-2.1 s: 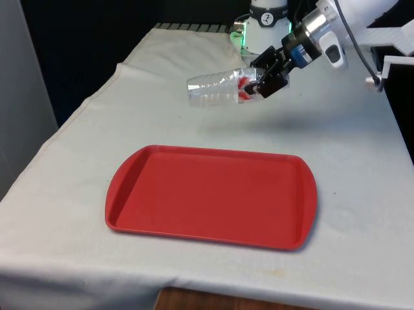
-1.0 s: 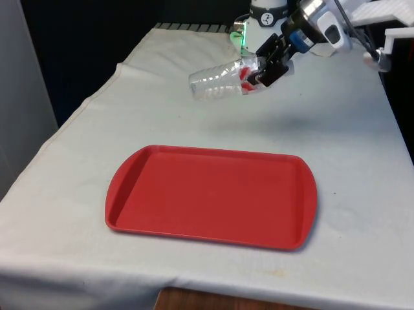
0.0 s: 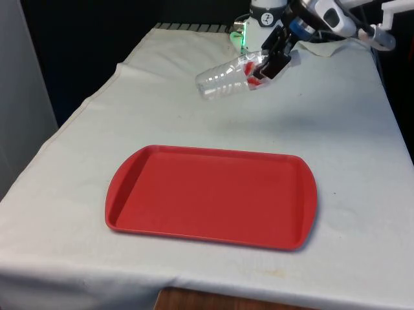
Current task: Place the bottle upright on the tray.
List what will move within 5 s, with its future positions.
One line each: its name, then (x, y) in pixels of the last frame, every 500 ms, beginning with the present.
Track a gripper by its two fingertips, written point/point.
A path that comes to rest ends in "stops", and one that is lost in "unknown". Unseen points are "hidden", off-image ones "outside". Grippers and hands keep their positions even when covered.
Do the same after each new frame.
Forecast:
clear plastic bottle with white cap: (246, 74) (251, 73) (256, 71) (261, 70) (266, 68) (270, 65) (274, 63) (277, 62) (280, 60) (280, 59) (280, 52)
black robot gripper: (256, 75)/(256, 63) (261, 74)/(260, 62) (266, 73)/(265, 61) (270, 72)/(269, 59) (274, 69)/(273, 57) (278, 66)/(277, 54) (281, 64)/(280, 52) (283, 62)/(282, 51) (285, 60)/(284, 49) (285, 57)/(284, 46) (285, 49)/(284, 39)

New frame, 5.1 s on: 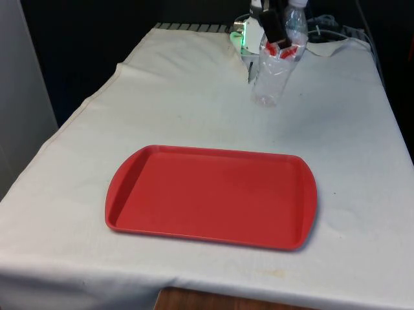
clear plastic bottle with white cap: (280, 50) (283, 56) (276, 59) (270, 63) (264, 68) (252, 76) (235, 91) (227, 106) (222, 117) (220, 122) (220, 126)
black robot gripper: (285, 46)/(285, 37) (287, 50)/(287, 40) (280, 53)/(281, 43) (274, 56)/(275, 45) (267, 61)/(269, 49) (254, 70)/(258, 58) (237, 85)/(242, 72) (229, 100)/(234, 87) (223, 111)/(229, 97) (220, 117)/(227, 103) (220, 121)/(227, 107)

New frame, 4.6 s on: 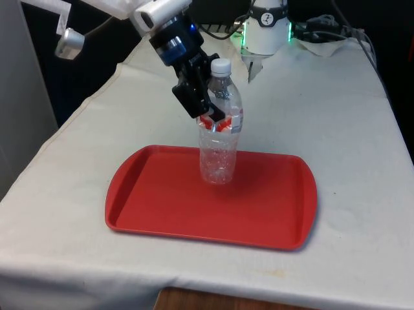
clear plastic bottle with white cap: (220, 123) (220, 127) (221, 133) (221, 135) (221, 139) (223, 140) (225, 139) (226, 139) stops
black robot gripper: (220, 118)/(226, 104) (221, 122)/(227, 107) (221, 127)/(227, 113) (221, 130)/(227, 115) (221, 134)/(228, 119) (223, 135)/(230, 119) (225, 135)/(232, 119) (226, 135)/(233, 119) stops

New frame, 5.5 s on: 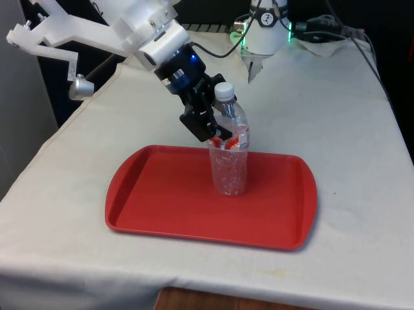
clear plastic bottle with white cap: (229, 141) (231, 141) (225, 140) stops
black robot gripper: (228, 138)/(235, 122) (231, 138)/(237, 122) (225, 135)/(232, 119) (221, 138)/(228, 122) (219, 139)/(228, 121) (215, 143)/(233, 119) (212, 146)/(237, 117) (209, 144)/(234, 116) (196, 141)/(221, 114) (182, 138)/(206, 111) (170, 133)/(195, 107)

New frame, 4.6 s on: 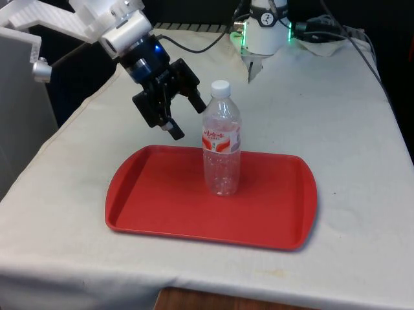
black robot gripper: (179, 137)/(202, 110) (168, 132)/(193, 107) (161, 126)/(187, 102) (157, 126)/(182, 101) (153, 125)/(178, 99) (148, 118)/(173, 92) (144, 106)/(169, 79) (143, 92)/(170, 66) (146, 79)/(175, 54) (150, 67)/(180, 43) (153, 56)/(184, 33)

